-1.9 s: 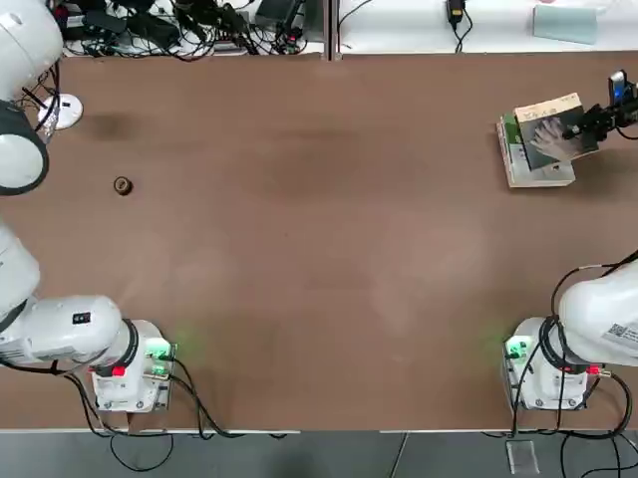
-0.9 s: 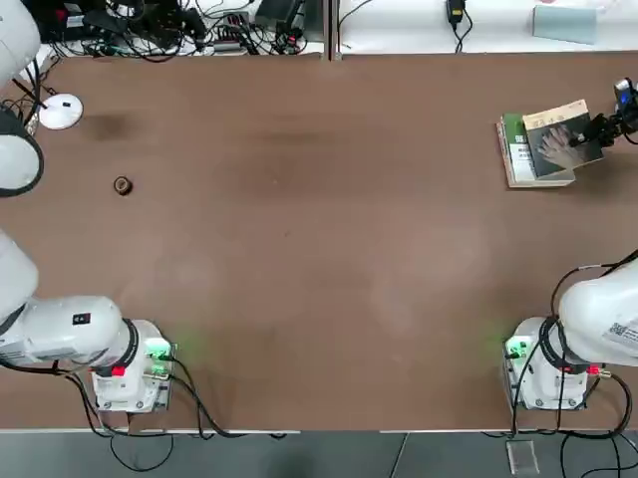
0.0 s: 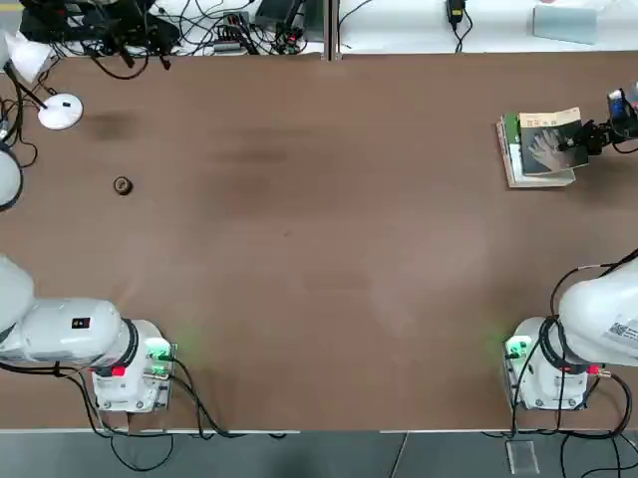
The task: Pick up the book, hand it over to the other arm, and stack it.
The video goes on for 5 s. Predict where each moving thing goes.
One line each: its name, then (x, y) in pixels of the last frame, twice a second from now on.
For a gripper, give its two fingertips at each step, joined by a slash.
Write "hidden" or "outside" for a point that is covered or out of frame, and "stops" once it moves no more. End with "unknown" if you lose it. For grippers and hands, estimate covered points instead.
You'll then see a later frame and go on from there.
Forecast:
dark book with a hand on its cover: (552, 140) (544, 137) (544, 136) (545, 136) (544, 135) (543, 135) (542, 135) (540, 136) (538, 137) stops
left gripper: (131, 66)/(167, 69) (119, 77)/(157, 81) (102, 86)/(142, 89) (85, 80)/(127, 83) (78, 78)/(122, 81) stops
right gripper: (558, 146)/(560, 150) (550, 142)/(552, 146) (550, 142)/(552, 146) (550, 142)/(552, 146) (550, 141)/(552, 145) (549, 141)/(551, 145) (548, 141)/(550, 145) (546, 141)/(549, 145) (546, 141)/(550, 147) (546, 142)/(551, 149) (553, 141)/(559, 150)

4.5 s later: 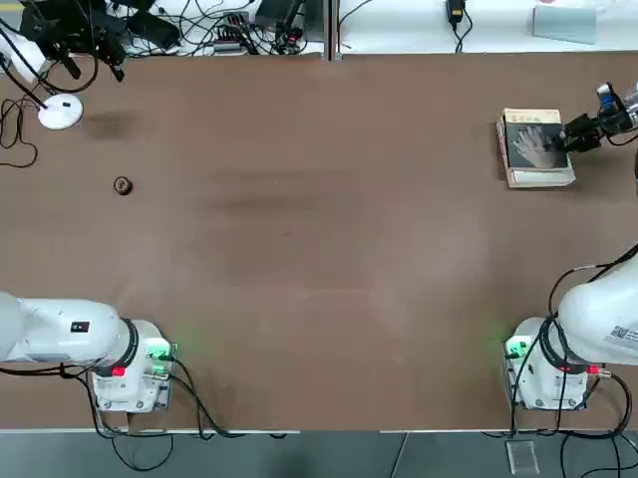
left gripper: (78, 78)/(121, 81) (76, 74)/(120, 77) (75, 71)/(119, 74) (74, 68)/(118, 72) (74, 67)/(118, 71) (74, 67)/(118, 69) (73, 66)/(117, 68) (71, 63)/(115, 64) (72, 60)/(115, 61) (70, 57)/(114, 58) (67, 54)/(111, 56)
right gripper: (546, 142)/(551, 149) (553, 141)/(559, 150) (560, 140)/(566, 151) (565, 138)/(572, 151) (562, 130)/(571, 146) (544, 116)/(561, 130) (532, 103)/(559, 111) (533, 93)/(565, 93) (523, 85)/(558, 84) (529, 75)/(566, 72) (539, 63)/(577, 59)

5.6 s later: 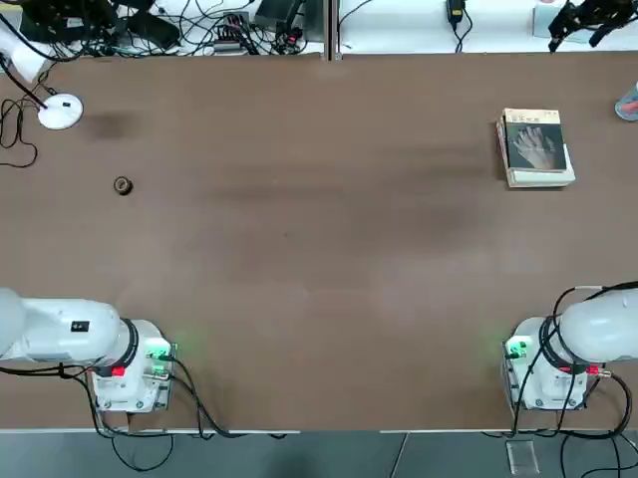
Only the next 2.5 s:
right gripper: (551, 52)/(592, 46) (548, 37)/(592, 37) (550, 25)/(597, 26) (549, 31)/(595, 30) (543, 40)/(587, 38) (542, 41)/(586, 39)

